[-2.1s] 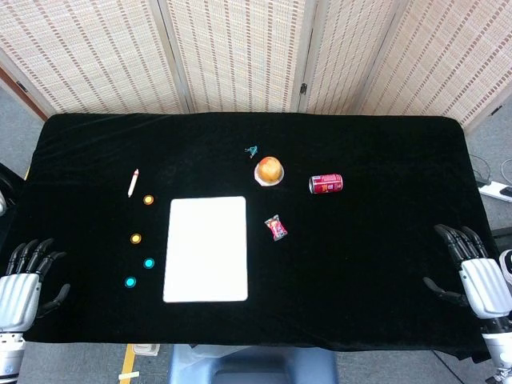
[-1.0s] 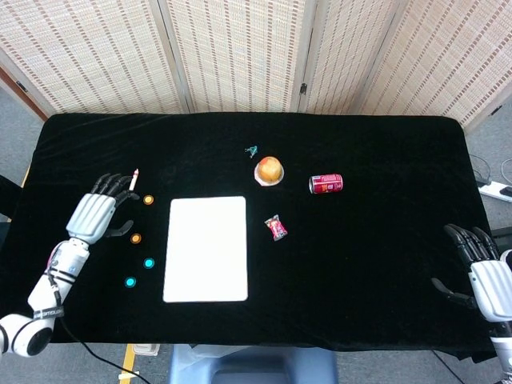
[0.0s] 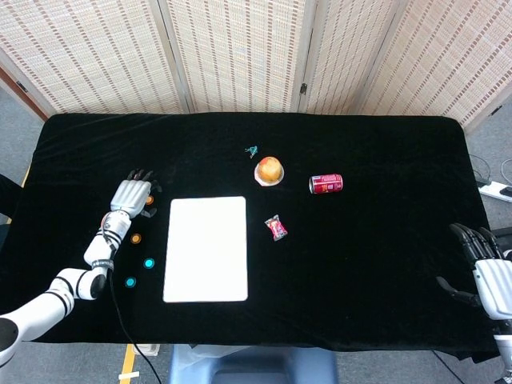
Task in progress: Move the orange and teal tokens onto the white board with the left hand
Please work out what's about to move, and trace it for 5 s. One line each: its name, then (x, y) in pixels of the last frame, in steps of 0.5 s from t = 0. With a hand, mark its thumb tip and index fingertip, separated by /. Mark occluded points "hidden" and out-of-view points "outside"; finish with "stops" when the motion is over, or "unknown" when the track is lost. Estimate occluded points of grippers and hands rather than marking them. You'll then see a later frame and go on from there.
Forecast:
orange round token: (149, 200) (149, 200) (149, 201) (150, 200) (161, 204) (184, 220) (196, 236) stops
left hand: (155, 210)/(161, 191) (149, 210)/(152, 194) (148, 208)/(150, 195) (150, 207)/(152, 195) (161, 211)/(164, 199) (182, 226)/(189, 212) (186, 243)/(199, 223) (160, 247)/(166, 234) (139, 246)/(144, 234) (137, 245)/(141, 233) (136, 245)/(139, 233)
right hand: (438, 278)/(451, 226) (438, 278)/(451, 226) (440, 279)/(454, 226) (440, 278)/(455, 226) (439, 279)/(453, 226) (438, 279)/(452, 226) (437, 279)/(451, 226) (432, 279)/(444, 226) stops

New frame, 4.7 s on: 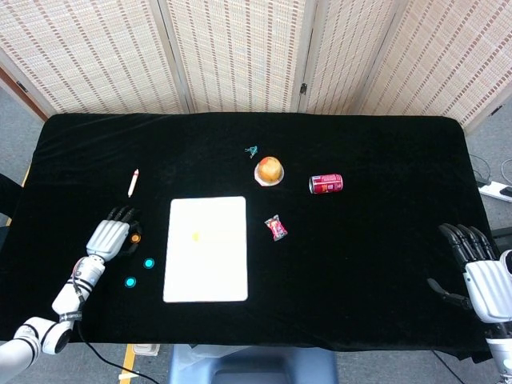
orange round token: (136, 238) (136, 238) (154, 233) (171, 232) (179, 236) stops
left hand: (136, 245)/(139, 233) (136, 245)/(139, 233) (153, 239)/(158, 228) (170, 239)/(176, 228) (178, 243)/(184, 232) (180, 243)/(189, 229) (169, 242)/(176, 228) (155, 258)/(161, 246) (147, 268)/(153, 256) stops

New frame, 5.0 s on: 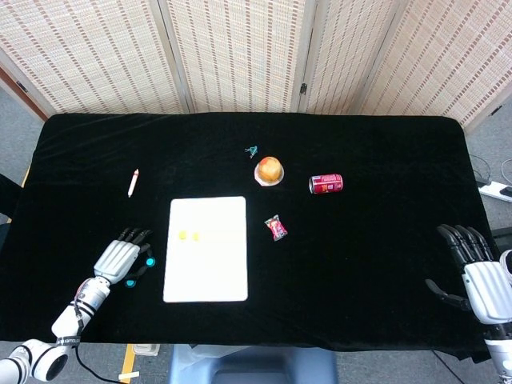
teal round token: (150, 262) (154, 256) (174, 258) (186, 261) stops
teal round token: (130, 282) (130, 282) (130, 282) (130, 282) (130, 282) (130, 282) (130, 282) (130, 282) (130, 282) (131, 281) (146, 269)
left hand: (146, 267)/(151, 256) (150, 261)/(155, 250) (170, 263)/(176, 252) (181, 266)/(188, 256) (177, 265)/(188, 248) (156, 269)/(167, 252) (136, 281)/(144, 267) (130, 288)/(136, 274) (129, 289)/(134, 276) (128, 287)/(132, 275) (143, 275)/(148, 263)
right hand: (426, 280)/(438, 227) (426, 280)/(438, 227) (429, 280)/(441, 228) (430, 281)/(442, 228) (430, 281)/(442, 228) (427, 280)/(439, 228) (422, 280)/(432, 227) stops

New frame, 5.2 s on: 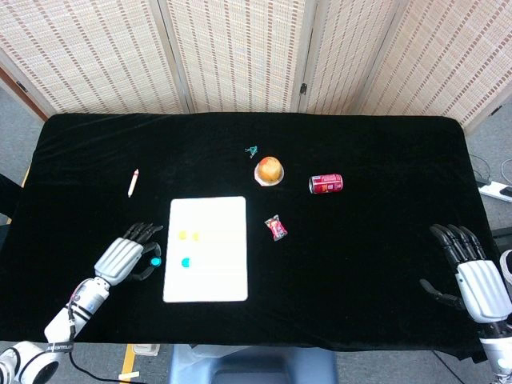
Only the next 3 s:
teal round token: (155, 262) (187, 255) (196, 259) (200, 262) stops
left hand: (153, 267)/(158, 255) (183, 261)/(190, 249) (193, 264)/(200, 253) (197, 267)/(205, 256) (197, 269)/(208, 255) (163, 244)/(172, 222) (94, 248)/(96, 222)

